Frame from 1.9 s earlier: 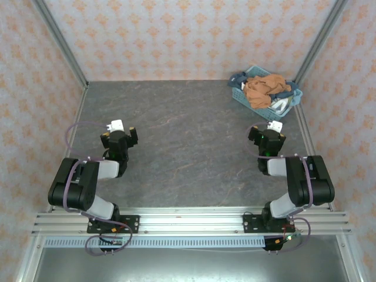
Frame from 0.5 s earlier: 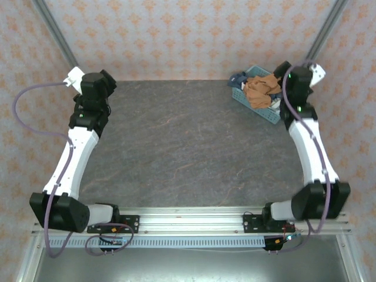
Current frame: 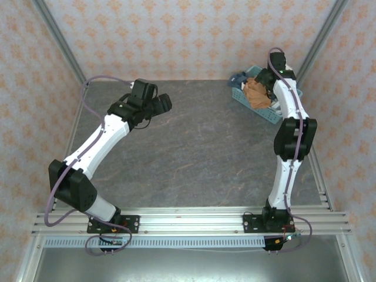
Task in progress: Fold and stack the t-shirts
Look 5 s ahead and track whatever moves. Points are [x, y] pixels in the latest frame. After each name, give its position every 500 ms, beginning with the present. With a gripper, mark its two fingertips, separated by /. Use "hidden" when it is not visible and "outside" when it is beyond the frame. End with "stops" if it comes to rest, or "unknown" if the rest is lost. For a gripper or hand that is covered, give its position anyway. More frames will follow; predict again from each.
orange printed t-shirt: [263, 89] [263, 87] [256, 56] [203, 130] [186, 147] [184, 145] [184, 143] [190, 145] [197, 149] stops
robot's left gripper: [148, 108]/[166, 102] [148, 111]/[164, 106] [138, 113]/[154, 107] [115, 115]/[133, 107] [153, 158]/[170, 157] [191, 175]/[205, 181] [178, 176]/[178, 176] [156, 177]/[156, 177] [145, 180]/[160, 181] [152, 173]/[162, 170] [155, 169]/[156, 169]
robot's right gripper: [263, 80]/[278, 91] [266, 81]/[266, 81] [268, 14]/[269, 14] [175, 101]/[182, 101] [192, 115]/[203, 117] [228, 132]/[238, 137] [221, 150]/[227, 154] [231, 154]/[231, 154] [248, 154]/[248, 154] [246, 152]/[254, 156] [246, 160]/[253, 163]

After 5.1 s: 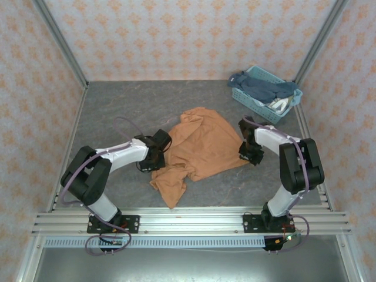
orange printed t-shirt: [199, 151] [186, 147] [184, 139] [184, 136] [184, 136] [182, 132] [174, 119] [171, 108] [163, 107] [159, 61] [161, 106]
robot's left gripper: [154, 167]/[154, 167] [138, 142]/[138, 142] [128, 130]/[137, 129] [141, 180]/[151, 173] [149, 181]/[154, 176] [149, 164]/[149, 164] [122, 103]/[123, 102] [72, 66]/[73, 65] [97, 45]/[97, 45] [69, 11]/[70, 11] [133, 152]/[133, 151]
robot's right gripper: [247, 161]/[252, 163] [248, 153]/[248, 153] [244, 149]/[245, 149] [243, 149]/[243, 149] [243, 150]/[243, 150] [244, 148]/[244, 148] [248, 95]/[248, 95] [260, 72]/[260, 72] [230, 56]/[230, 56] [247, 13]/[247, 13] [226, 123]/[226, 123]

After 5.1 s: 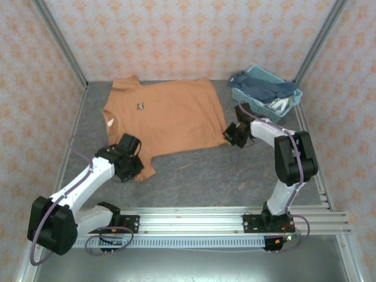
orange printed t-shirt: [162, 120] [163, 121] [165, 122] [166, 125] [166, 128] [173, 136] stops
robot's left gripper: [136, 171]/[136, 171] [135, 188]/[135, 188] [126, 163]/[126, 163] [74, 119]/[74, 119] [83, 36]/[84, 35] [119, 77]/[133, 67] [126, 133]/[136, 126] [133, 164]/[139, 160] [133, 162]/[137, 160] stops
robot's right gripper: [227, 140]/[227, 140] [241, 162]/[241, 162] [243, 147]/[243, 147] [261, 104]/[262, 104] [251, 52]/[251, 52] [222, 74]/[231, 81] [230, 120]/[238, 126] [239, 161]/[245, 166] [245, 157]/[247, 158] [246, 161]/[247, 162] [249, 151]/[249, 151]

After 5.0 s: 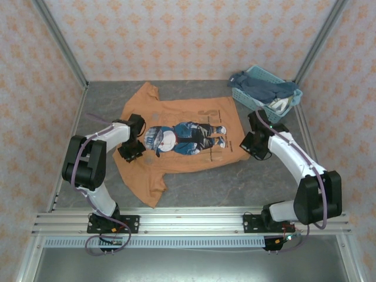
orange printed t-shirt: [173, 139] [173, 139] [175, 139] [175, 139] [175, 140] [175, 140] [175, 140] [175, 141] [177, 144] [177, 135] [177, 130]
robot's left gripper: [132, 160]/[135, 158] [132, 154]/[135, 153] [127, 152]/[134, 149] [124, 176]/[134, 172] [125, 191]/[136, 187] [137, 200]/[147, 195] [145, 202]/[151, 200] [142, 199]/[142, 199] [138, 190]/[138, 190] [137, 159]/[137, 159] [133, 140]/[133, 140]
robot's right gripper: [249, 151]/[249, 151] [243, 149]/[243, 149] [249, 152]/[254, 155] [244, 161]/[250, 165] [247, 164]/[247, 164] [247, 164]/[247, 164] [247, 164]/[247, 164] [250, 167]/[250, 167] [251, 176]/[251, 176] [250, 161]/[250, 161] [247, 146]/[248, 146]

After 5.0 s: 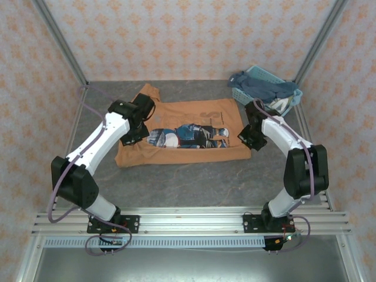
orange printed t-shirt: [177, 130] [177, 128] [177, 127] [177, 127] [177, 127] [177, 127] [177, 129] [176, 133] [177, 145] stops
robot's left gripper: [133, 140]/[134, 140] [133, 130]/[133, 130] [131, 129]/[131, 129] [130, 129]/[130, 129] [123, 128]/[134, 125] [112, 167]/[122, 160] [116, 164]/[123, 158] [115, 164]/[115, 164] [110, 182]/[115, 178] [117, 167]/[126, 160] [141, 168]/[147, 161]
robot's right gripper: [247, 146]/[248, 146] [245, 139]/[245, 139] [243, 135]/[244, 135] [242, 134]/[242, 134] [239, 128]/[245, 133] [243, 140]/[252, 147] [242, 147]/[250, 153] [247, 151]/[247, 151] [250, 167]/[254, 171] [247, 153]/[255, 160] [239, 150]/[247, 157]

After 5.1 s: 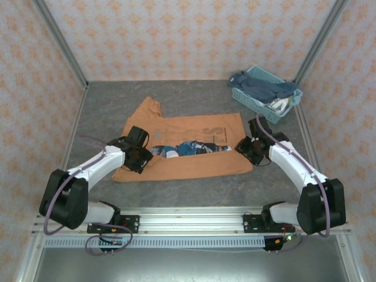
robot's left gripper: [143, 167]/[149, 160] [149, 163]/[149, 163] [154, 148]/[155, 147] [160, 145]/[164, 145] [145, 139]/[154, 137] [154, 147]/[161, 146] [158, 146]/[159, 146] [156, 142]/[162, 142] [131, 133]/[142, 131] [135, 141]/[142, 137] [138, 141]/[147, 136]

